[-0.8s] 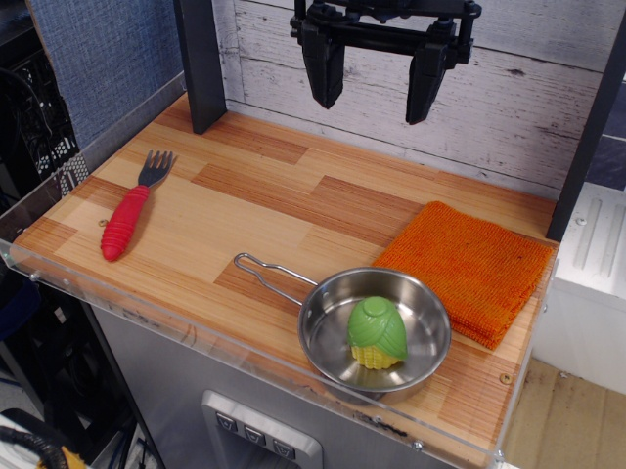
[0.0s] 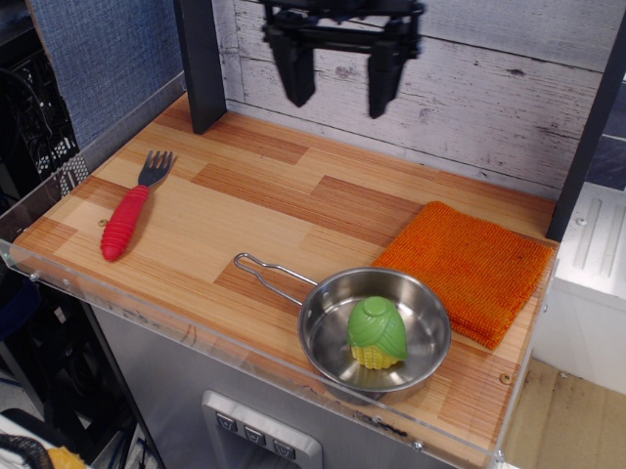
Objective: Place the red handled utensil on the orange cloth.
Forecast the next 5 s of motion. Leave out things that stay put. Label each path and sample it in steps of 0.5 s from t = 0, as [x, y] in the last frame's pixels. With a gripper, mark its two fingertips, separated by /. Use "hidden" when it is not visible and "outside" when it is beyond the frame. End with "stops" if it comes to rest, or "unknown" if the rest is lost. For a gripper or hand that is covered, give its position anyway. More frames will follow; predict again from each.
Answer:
red handled fork: [134, 206] [134, 206] [134, 206] [134, 206] [134, 206] [137, 207] [150, 173] [246, 169] [399, 203] [467, 228] [477, 235]
black robot gripper: [299, 106]/[377, 117] [190, 114]/[253, 129] [68, 158]/[130, 173] [73, 197]/[134, 211] [86, 225]/[145, 239] [105, 226]/[142, 238] [119, 188]/[156, 200] [218, 183]/[257, 195] [372, 221]/[414, 233] [432, 223]/[487, 236] [429, 188]/[501, 202]

